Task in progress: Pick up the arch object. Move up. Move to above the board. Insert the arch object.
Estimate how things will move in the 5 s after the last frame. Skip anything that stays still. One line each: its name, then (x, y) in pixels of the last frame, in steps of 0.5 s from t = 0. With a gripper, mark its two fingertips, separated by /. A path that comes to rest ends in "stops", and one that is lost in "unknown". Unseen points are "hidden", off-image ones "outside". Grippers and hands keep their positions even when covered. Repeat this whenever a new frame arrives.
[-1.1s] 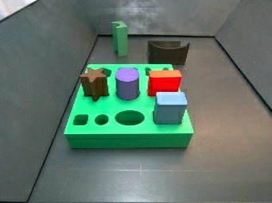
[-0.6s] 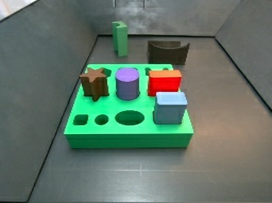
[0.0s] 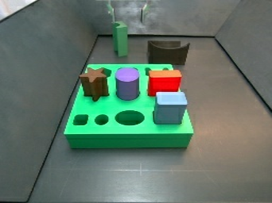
green arch block: (120, 39) (120, 39) (125, 39) (127, 39) (127, 32) (127, 21) hidden hidden hidden hidden hidden
gripper: (141, 24)/(117, 25) (140, 36)/(117, 37) (135, 36)/(124, 37) (136, 36)/(126, 36) (136, 28)/(125, 28) (136, 15)/(124, 15) outside outside outside outside outside

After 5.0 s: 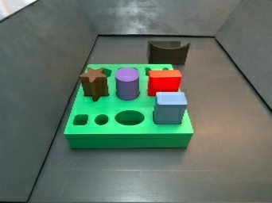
green arch block: hidden hidden hidden (144, 1) (158, 3) (165, 13) (166, 26) (163, 39) (160, 51) stops
gripper: outside outside outside outside outside (178, 2)/outside (177, 24)/(169, 19) (165, 47)/(163, 41) (161, 53)/(160, 47) (161, 55)/(160, 48) (161, 57)/(160, 50)

